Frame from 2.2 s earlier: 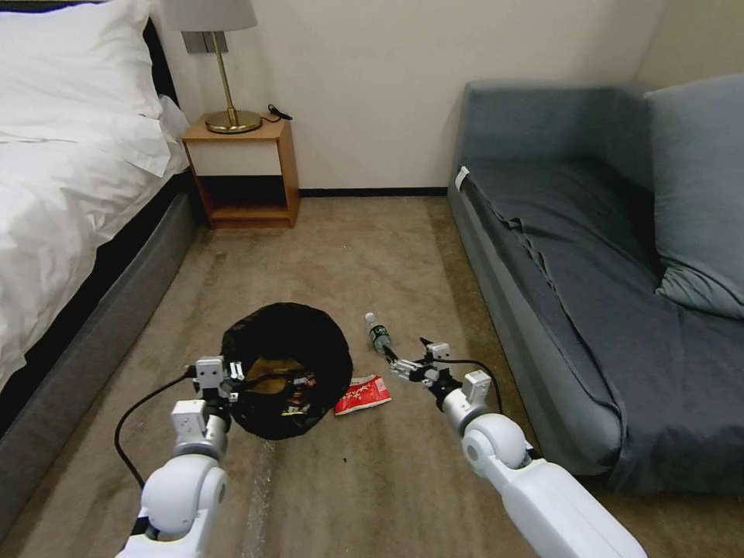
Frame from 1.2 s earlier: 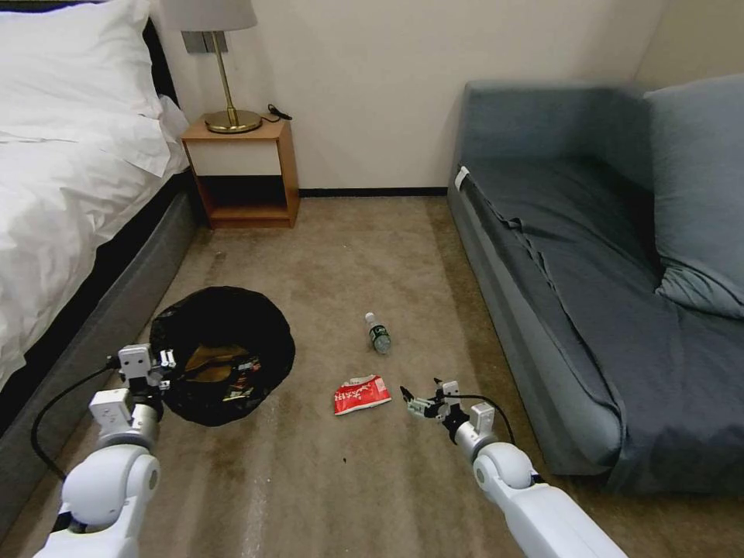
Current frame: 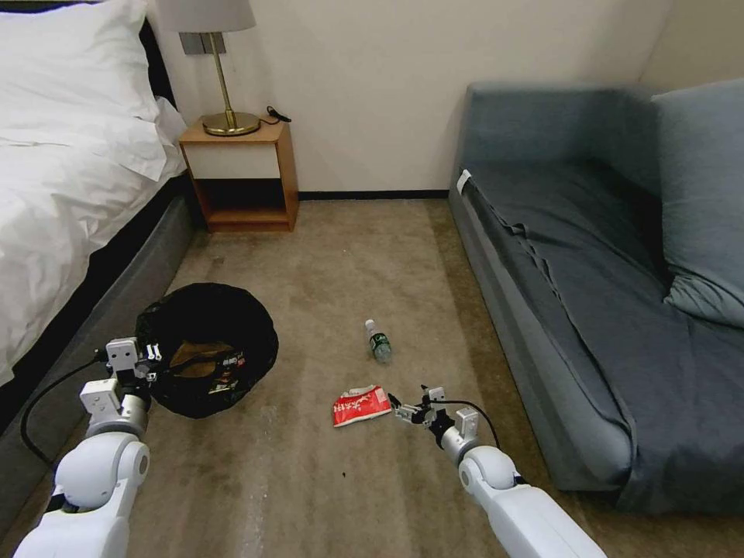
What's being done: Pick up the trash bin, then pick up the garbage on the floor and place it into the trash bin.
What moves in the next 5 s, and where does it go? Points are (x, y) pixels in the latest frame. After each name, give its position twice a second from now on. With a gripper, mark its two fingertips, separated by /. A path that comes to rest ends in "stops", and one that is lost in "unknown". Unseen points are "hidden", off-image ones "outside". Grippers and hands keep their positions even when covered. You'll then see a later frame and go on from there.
red and white wrapper: (360, 406) (360, 418) (359, 432) (359, 446) (358, 461) (358, 470) (358, 472) (358, 472) (356, 469) (355, 466) (357, 424)
plastic bottle with green label: (378, 342) (377, 350) (378, 360) (378, 370) (378, 381) (378, 388) stops
robot's left gripper: (149, 334)/(152, 333) (153, 331)/(155, 330) (150, 332)/(152, 331) (150, 333)/(153, 333) (149, 334)/(151, 334) (147, 329)/(149, 329) (143, 321)/(146, 321) (163, 328)/(165, 328) stops
robot's right gripper: (424, 387)/(391, 395) (424, 387)/(391, 395) (418, 389)/(386, 398) (419, 391)/(386, 399) (417, 392)/(385, 401) (413, 395)/(382, 409) (398, 416)/(376, 450) (372, 436)/(354, 474) (370, 446)/(351, 477) (366, 452)/(358, 464) (367, 443)/(367, 443)

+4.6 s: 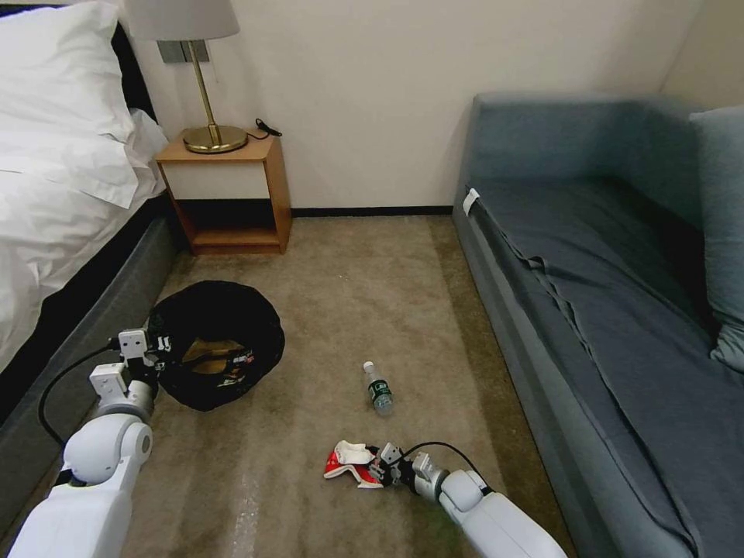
white trash bin with black liner: (216, 345) (223, 352) (230, 359) (246, 363) (255, 366) (254, 365) (251, 361) (246, 360) (241, 363) (235, 366) (234, 366)
red and white wrapper: (355, 465) (358, 414) (361, 362) (322, 325) (276, 314) (259, 321) (254, 332) (250, 343) (246, 354) (243, 365) (244, 365)
robot's left gripper: (163, 326)/(165, 326) (170, 329)/(172, 329) (176, 338)/(178, 337) (194, 345)/(196, 345) (207, 345)/(210, 345) (208, 343)/(210, 342) (202, 343)/(204, 343) (199, 341)/(201, 341) (196, 340)/(198, 340) (183, 347)/(185, 347) (183, 348)/(185, 348)
robot's right gripper: (365, 452)/(359, 461) (368, 431)/(368, 431) (373, 364)/(373, 364) (340, 314)/(340, 314) (291, 308)/(291, 308) (252, 323)/(250, 324) (270, 326)/(247, 340) (299, 318)/(262, 341) (344, 315)/(309, 334) (379, 341)/(347, 359) (391, 371)/(362, 391)

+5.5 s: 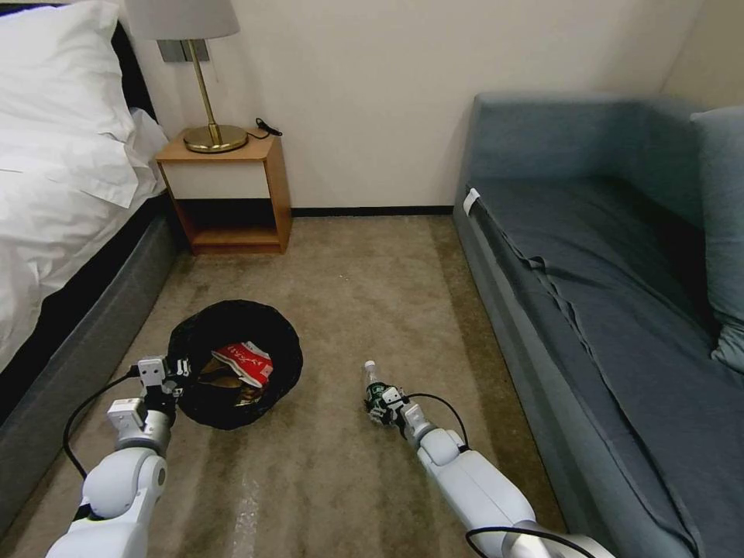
white trash bin with black liner: (235, 364) (238, 365) (240, 365) (243, 366) (246, 365) (249, 365) (252, 370) (259, 374) (259, 366) (249, 354) (236, 342)
red and white wrapper: (245, 363) (248, 363) (250, 363) (252, 364) (255, 363) (256, 364) (258, 370) (265, 368) (264, 359) (259, 353) (252, 348)
plastic bottle with green label: (377, 389) (379, 364) (381, 339) (382, 314) (314, 308) (261, 339) (257, 353) (268, 386) (271, 384) (269, 368) (266, 351)
robot's left gripper: (183, 346)/(185, 346) (186, 343)/(188, 343) (185, 345)/(187, 345) (192, 347)/(194, 347) (198, 344)/(200, 344) (197, 347)/(199, 347) (199, 350)/(201, 350) (211, 355)/(213, 355) (210, 349)/(212, 348) (205, 338)/(207, 338) (189, 349)/(190, 348)
robot's right gripper: (388, 385)/(364, 402) (385, 397)/(377, 402) (388, 389)/(384, 391) (392, 328)/(388, 332) (325, 315)/(321, 320) (274, 348)/(269, 354) (276, 367)/(271, 373) (288, 358)/(266, 383) (318, 289)/(278, 321) (440, 299)/(403, 313) (448, 343)/(413, 361)

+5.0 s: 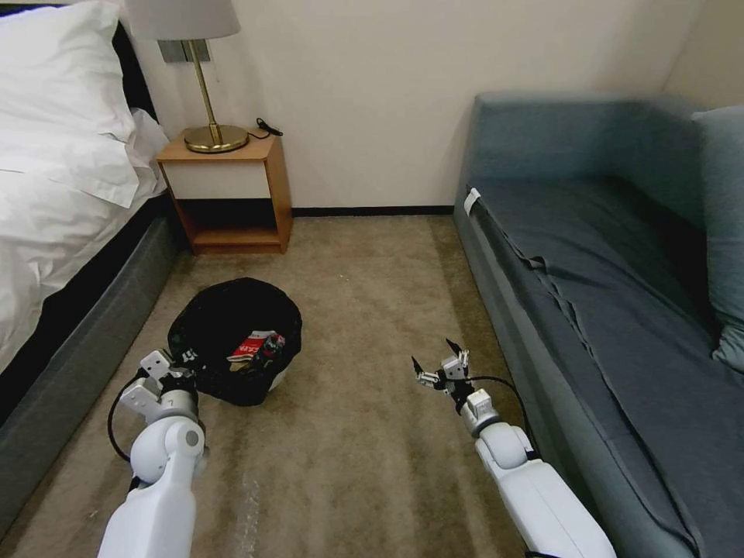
plastic bottle with green label: (266, 351) (262, 345) (256, 343) (251, 333) (236, 329) (219, 337) stops
robot's left gripper: (189, 349)/(190, 348) (192, 354)/(193, 353) (186, 361)/(191, 355) (174, 368)/(197, 347) (143, 366)/(182, 340) (125, 351)/(176, 333) (121, 367)/(180, 359) (117, 377)/(177, 373) stops
robot's right gripper: (448, 343)/(413, 361) (443, 365)/(410, 384) (441, 374)/(408, 393) (440, 371)/(407, 390) (441, 360)/(405, 376) (448, 362)/(409, 371) (461, 374)/(421, 379) stops

